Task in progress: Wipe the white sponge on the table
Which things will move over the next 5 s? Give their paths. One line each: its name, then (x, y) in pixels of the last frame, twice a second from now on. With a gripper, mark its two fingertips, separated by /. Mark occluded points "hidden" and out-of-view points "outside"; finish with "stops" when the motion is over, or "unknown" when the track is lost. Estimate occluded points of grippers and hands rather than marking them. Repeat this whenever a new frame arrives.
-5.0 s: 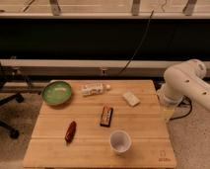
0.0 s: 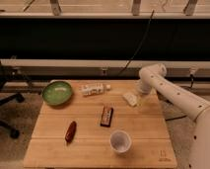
robot's right gripper: (137, 108)/(133, 90) (137, 108)/(133, 91) (137, 108)/(133, 91) (138, 108)/(134, 91) (138, 108)/(134, 91) (138, 108)/(134, 91) (138, 108)/(134, 91) (139, 108)/(134, 91) (138, 108)/(133, 92) (138, 108)/(131, 93) (137, 109)/(130, 94)

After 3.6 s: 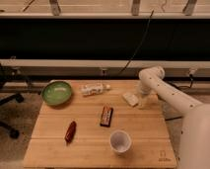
white sponge: (131, 99) (131, 99) (131, 99) (130, 99) (129, 100) (127, 100) (126, 101) (125, 101) (123, 102) (122, 103) (122, 105)
robot's right gripper: (139, 108)/(134, 91) (138, 108)/(133, 92) (138, 108)/(131, 93) (137, 109)/(130, 94) (134, 106)/(131, 99) (133, 102)/(133, 101) (132, 102)/(131, 101) (130, 103)/(130, 102) (129, 103)/(129, 102) (128, 104)/(127, 103) (127, 107)/(127, 106)

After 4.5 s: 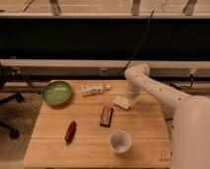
white sponge: (122, 103) (122, 105) (126, 107) (132, 105) (134, 101) (127, 99) (122, 102) (126, 106) (134, 109) (137, 106) (132, 101)
robot's right gripper: (128, 104)/(127, 103) (127, 107)/(127, 106) (133, 109)/(132, 108) (141, 108)/(141, 107) (141, 103)/(140, 102) (133, 100)/(133, 99) (127, 102)/(127, 101) (130, 108)/(130, 107) (140, 111)/(139, 110) (145, 108)/(144, 107) (140, 103)/(140, 102)

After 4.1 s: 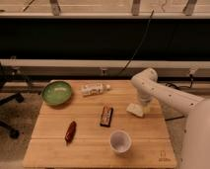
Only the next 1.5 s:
white sponge: (136, 110) (137, 105) (131, 100) (128, 101)
robot's right gripper: (142, 111)/(142, 110) (144, 107)/(144, 106) (138, 102)/(138, 100) (135, 102)/(134, 101)

